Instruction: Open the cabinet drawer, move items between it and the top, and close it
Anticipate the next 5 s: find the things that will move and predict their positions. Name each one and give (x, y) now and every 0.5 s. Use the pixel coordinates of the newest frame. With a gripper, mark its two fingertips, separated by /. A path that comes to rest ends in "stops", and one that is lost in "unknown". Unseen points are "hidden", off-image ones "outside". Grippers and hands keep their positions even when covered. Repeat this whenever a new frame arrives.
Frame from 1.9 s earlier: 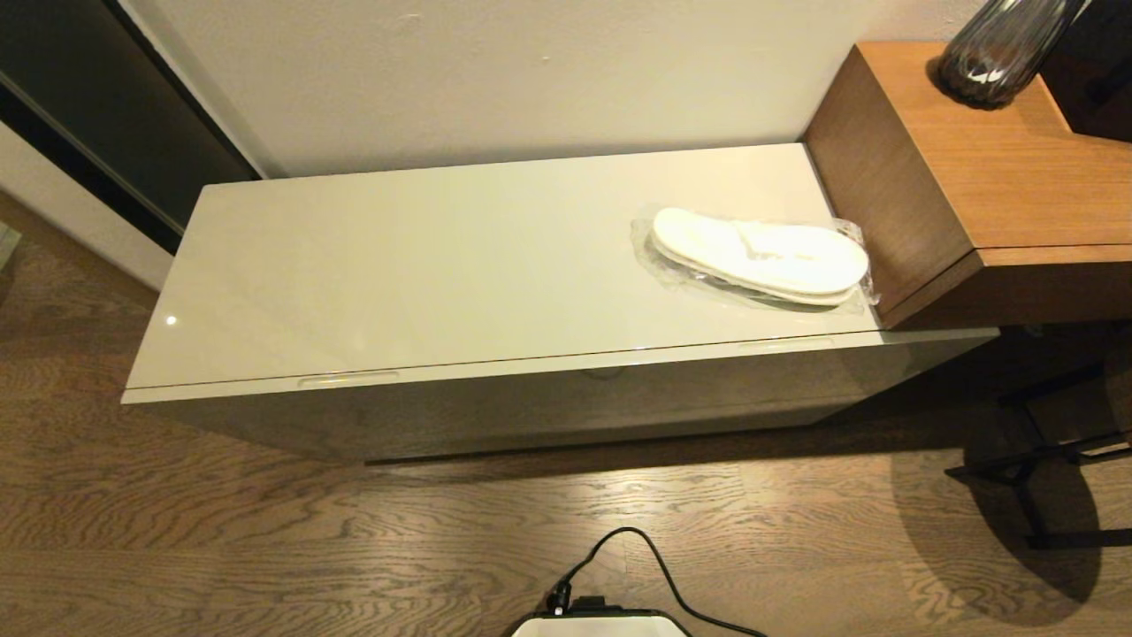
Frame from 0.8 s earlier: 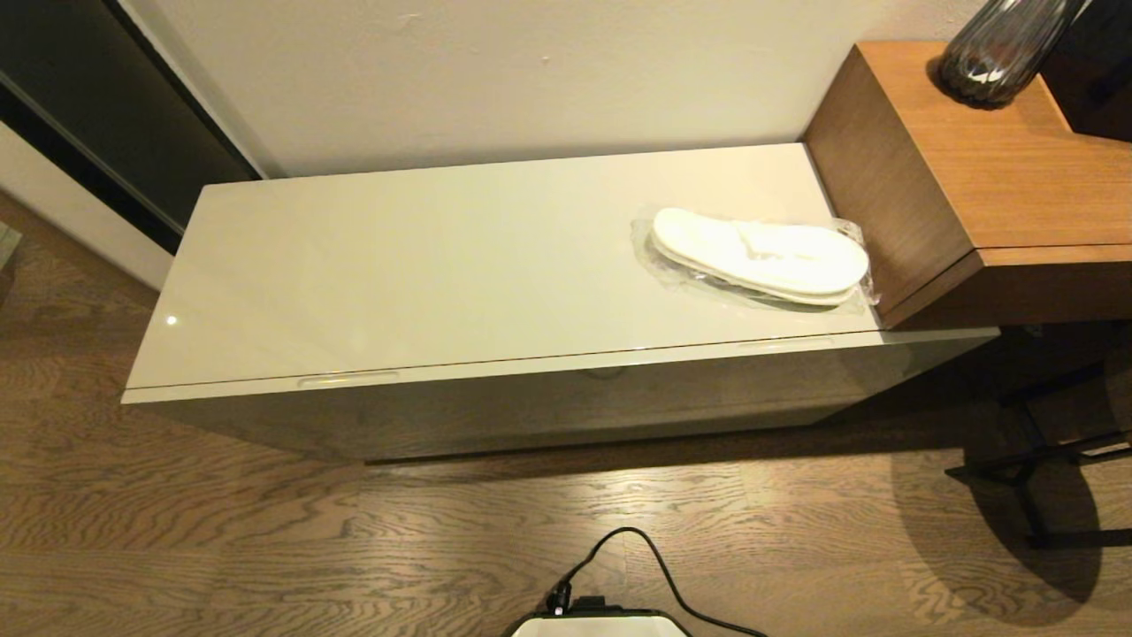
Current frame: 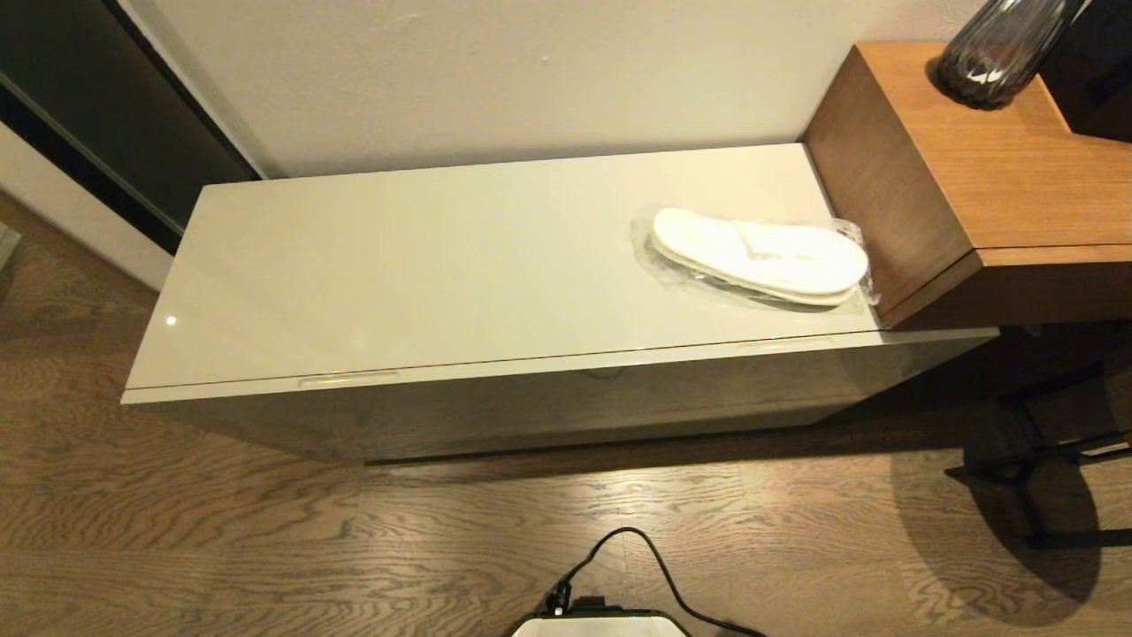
glossy cream cabinet drawer: (562, 386) (562, 386) (562, 386) (562, 386) (562, 386) (562, 386) (562, 386) (562, 386) (562, 390) (567, 424) (571, 447)
robot's right gripper: outside (967, 421)/(969, 422) (867, 409)/(869, 409) (846, 390)/(848, 391) (829, 379)/(831, 380) (804, 368)/(806, 368) (814, 357)/(816, 357) (812, 326)/(814, 326) (798, 377)/(800, 377) (807, 464)/(809, 465) (884, 506)/(886, 507)

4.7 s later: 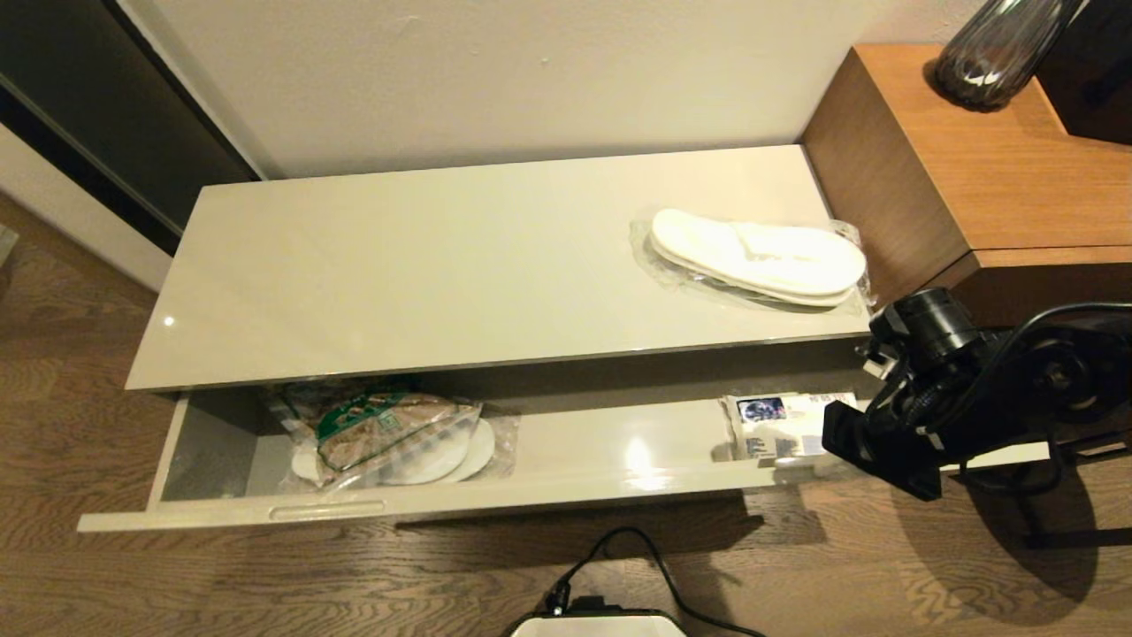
glossy cream cabinet drawer: (570, 439) (572, 451) (574, 462) (575, 467) (575, 467) (575, 472) (580, 499) stops
robot's right gripper: (819, 487)/(821, 489) (956, 523)/(959, 525) outside outside (949, 515)/(952, 516) (890, 547)/(893, 549) (895, 629)/(897, 630) (916, 592)/(919, 594) (1009, 495)/(1012, 496) (973, 351)/(976, 350) (846, 348)/(847, 346)

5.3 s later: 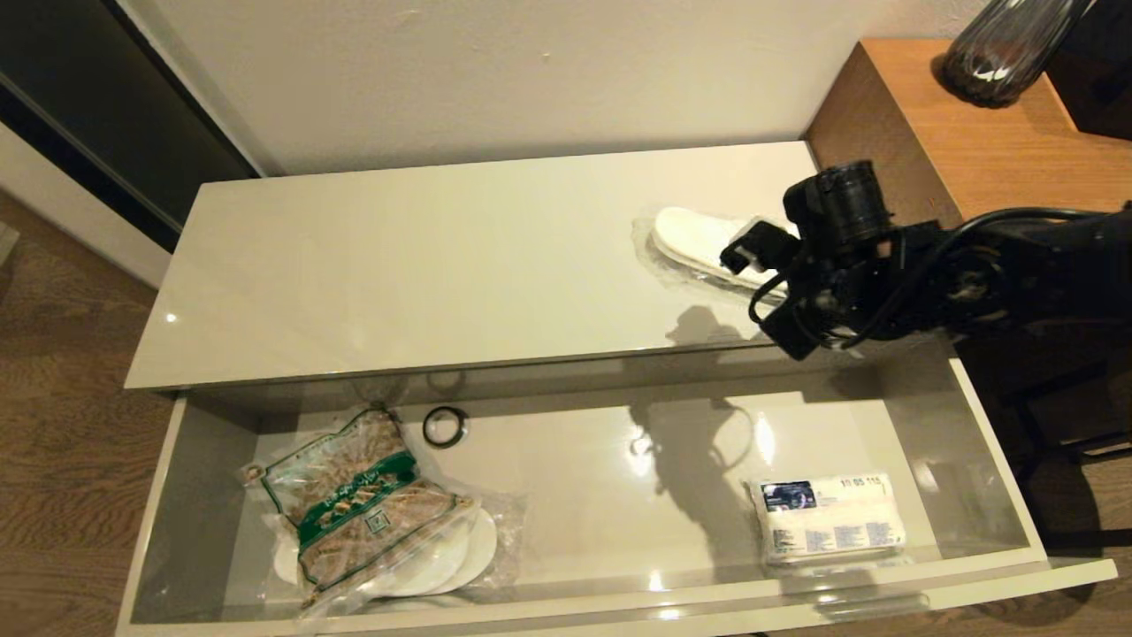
white slippers in plastic wrap: (757, 257) (752, 240) (750, 229) (748, 219) (754, 215) (759, 212) (784, 224) (820, 244) (856, 264) (828, 348) (800, 432)
robot's right gripper: (798, 330)/(807, 321) (754, 308)/(801, 278) (736, 285)/(799, 251) (726, 285)/(784, 247) (751, 282)/(803, 241) (776, 275)/(805, 252) (788, 245)/(799, 237) (805, 216)/(819, 206) (879, 316)/(898, 306) (928, 489)/(943, 476) (930, 605)/(936, 585)

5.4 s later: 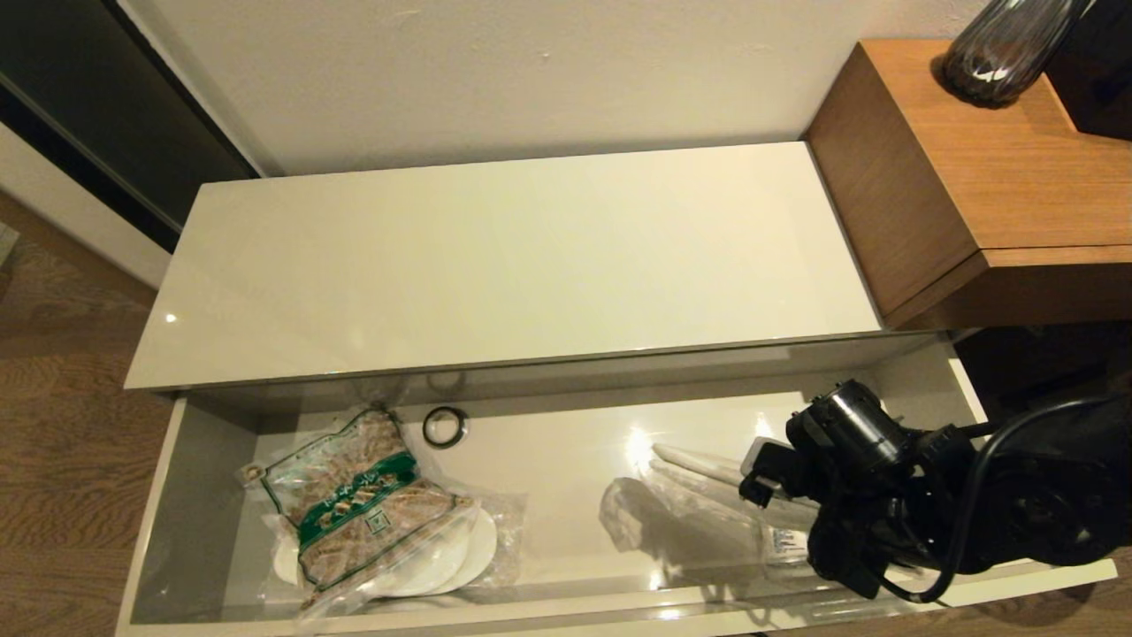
white slippers in plastic wrap: (778, 499) (731, 478) (712, 472) (713, 463) (709, 475) (704, 485) stops
robot's right gripper: (834, 552)/(840, 536) (772, 523)/(779, 510) (752, 512)/(774, 488) (752, 510)/(798, 468) (825, 462)/(908, 414) (1021, 469)/(1096, 469) outside outside stops

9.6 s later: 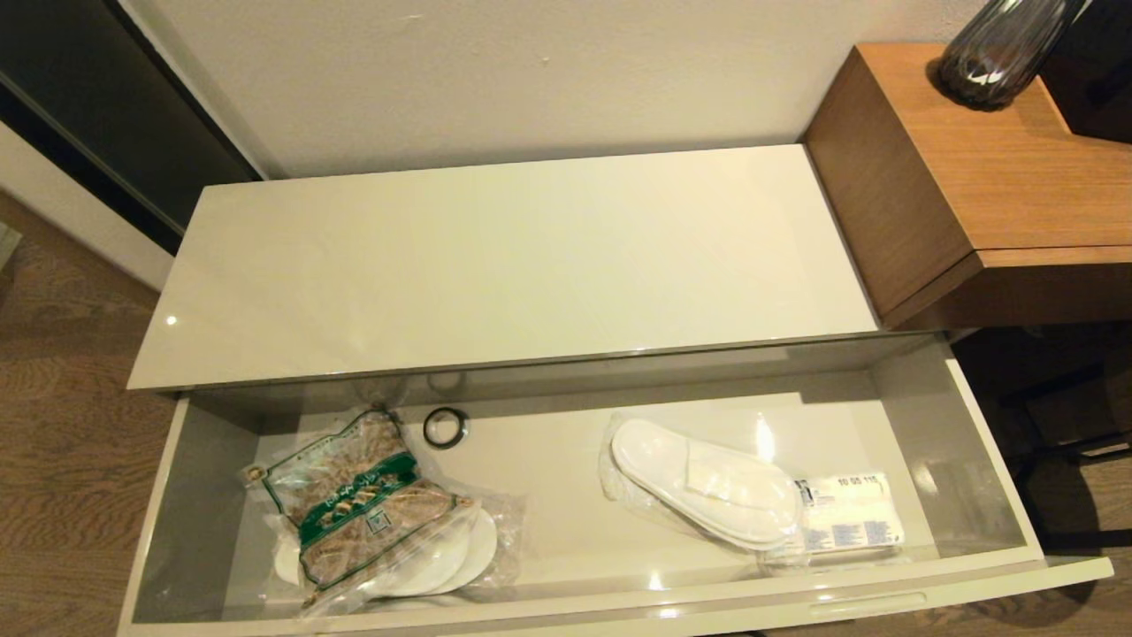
robot's right gripper: outside outside outside (972, 363)/(973, 361) (864, 437)/(864, 435) (790, 468)/(790, 466) (745, 462)/(745, 460) (738, 498)/(743, 473) (729, 530)/(741, 473) (690, 513)/(712, 455) (694, 510)/(713, 462)

